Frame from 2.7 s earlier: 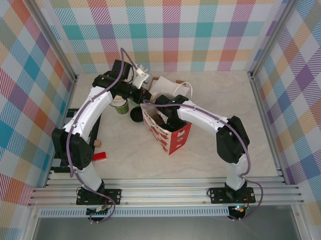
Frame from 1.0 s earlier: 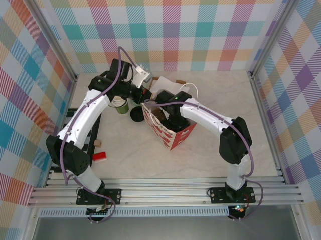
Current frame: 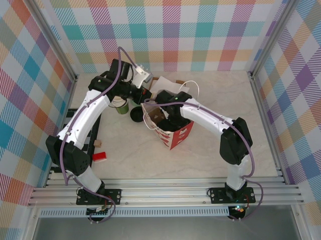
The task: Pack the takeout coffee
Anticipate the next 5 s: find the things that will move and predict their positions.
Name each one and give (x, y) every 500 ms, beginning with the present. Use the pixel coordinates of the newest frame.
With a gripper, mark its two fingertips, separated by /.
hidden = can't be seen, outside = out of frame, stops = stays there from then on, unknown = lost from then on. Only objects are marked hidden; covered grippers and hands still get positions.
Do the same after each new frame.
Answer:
coffee cup with black lid: (171, 127) (171, 128) (171, 128) (172, 128) (172, 129) (171, 128) (171, 128) (171, 129) (171, 130) (173, 133) (174, 133)
robot's left gripper: (152, 97)/(152, 97) (153, 97)/(153, 97) (153, 97)/(153, 97) (153, 98)/(153, 98) (153, 98)/(153, 98) (153, 98)/(153, 98) (153, 98)/(153, 98) (152, 98)/(152, 98) (153, 98)/(153, 98) (150, 101)/(150, 101) (150, 104)/(150, 104)
robot's right gripper: (164, 134)/(181, 126) (164, 133)/(181, 126) (164, 132)/(180, 125) (164, 132)/(180, 124) (164, 132)/(180, 124) (162, 129)/(179, 121) (162, 129)/(179, 121) (162, 127)/(179, 118) (161, 117)/(179, 109) (169, 97)/(190, 95) (183, 114)/(199, 120)

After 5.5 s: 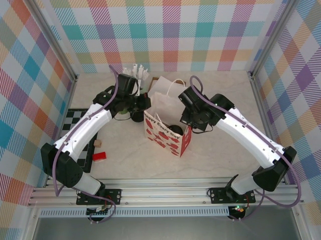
paper bag with red print: (168, 124) (169, 117) (169, 113) stops
coffee cup with black lid: (174, 133) (176, 123) hidden hidden hidden hidden hidden hidden hidden hidden hidden
robot's left gripper: (150, 104)/(150, 104) (150, 105)/(150, 105) (149, 104)/(149, 104) (145, 104)/(148, 103) (147, 102)/(151, 101) (136, 99)/(151, 96) (107, 85)/(127, 80) (113, 71)/(131, 67) (119, 71)/(128, 69) (119, 75)/(126, 74) (119, 76)/(125, 75)
robot's right gripper: (188, 120)/(189, 121) (189, 108)/(189, 108) (187, 99)/(187, 99) (185, 97)/(188, 98) (183, 94)/(199, 96) (184, 96)/(203, 98) (176, 96)/(193, 96) (187, 91)/(205, 93) (190, 94)/(209, 97) stops

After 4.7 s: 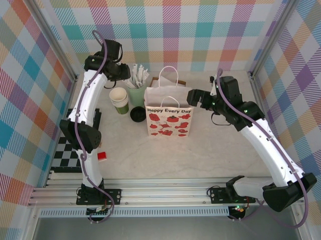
paper-wrapped straw: (132, 87) (132, 87) (132, 87) (129, 88) (125, 89) (128, 92) (140, 97) (151, 105) (156, 110) (155, 113) (155, 113)
robot's left gripper: (119, 76)/(126, 74) (121, 76)/(125, 76) (123, 77)/(124, 77) (118, 70)/(118, 70) (98, 76)/(98, 76) (114, 86)/(114, 86) (129, 86)/(129, 86) (146, 93)/(146, 93) (157, 93)/(164, 101) (157, 83)/(175, 93) (120, 98)/(140, 96)
robot's right gripper: (190, 95)/(209, 99) (191, 95)/(209, 99) (191, 96)/(210, 99) (191, 96)/(210, 100) (192, 91)/(211, 95) (188, 92)/(207, 95) (186, 96)/(204, 99) (185, 98)/(203, 100) (187, 99)/(205, 101) (186, 100)/(203, 104) (192, 98)/(205, 98)

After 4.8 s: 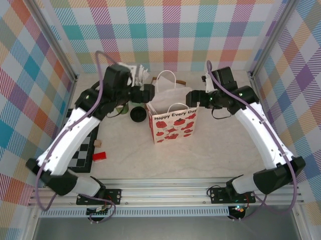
paper bag with red print: (172, 115) (172, 115) (175, 114) (179, 113) (189, 111) (181, 114) (165, 113) (156, 114) stops
paper-wrapped straw: (155, 113) (155, 113) (159, 112) (163, 111) (173, 107) (169, 107) (152, 108) (143, 112) stops
robot's left gripper: (130, 86)/(151, 89) (113, 116)/(131, 108) (122, 129)/(139, 120) (127, 120)/(144, 112) (132, 119)/(147, 110) (132, 113)/(148, 106) (129, 102)/(148, 97) (109, 106)/(128, 99) (100, 112)/(118, 102) (103, 122)/(119, 110) (106, 124)/(122, 112)
robot's right gripper: (189, 100)/(206, 101) (189, 99)/(199, 98) (193, 98)/(195, 98) (202, 99)/(202, 99) (211, 98)/(212, 98) (203, 103)/(203, 103) (186, 103)/(187, 103) (174, 99)/(180, 100) (198, 84)/(211, 93) (186, 87)/(194, 94) (184, 86)/(189, 91)

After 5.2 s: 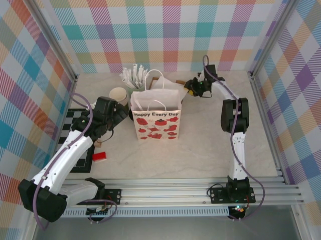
white napkin: (167, 92) (170, 80) (172, 68) (168, 66) (156, 89) (153, 97) (149, 100) (150, 104) (148, 106) (146, 107) (146, 107)
robot's left gripper: (106, 124)/(121, 112) (106, 122)/(121, 110) (107, 111)/(124, 102) (124, 86)/(141, 90) (122, 79)/(139, 90) (123, 83)/(138, 93) (136, 84)/(143, 94) (141, 88)/(144, 94) (110, 86)/(128, 86) (103, 121)/(118, 109) (107, 125)/(121, 113)
robot's right gripper: (184, 88)/(187, 91) (187, 86)/(187, 86) (195, 64)/(196, 64) (178, 52)/(178, 52) (162, 74)/(162, 74) (155, 83)/(155, 83) (152, 87)/(152, 87) (153, 97)/(153, 97) (149, 102)/(149, 102) (146, 107)/(147, 107) (148, 105)/(155, 100)

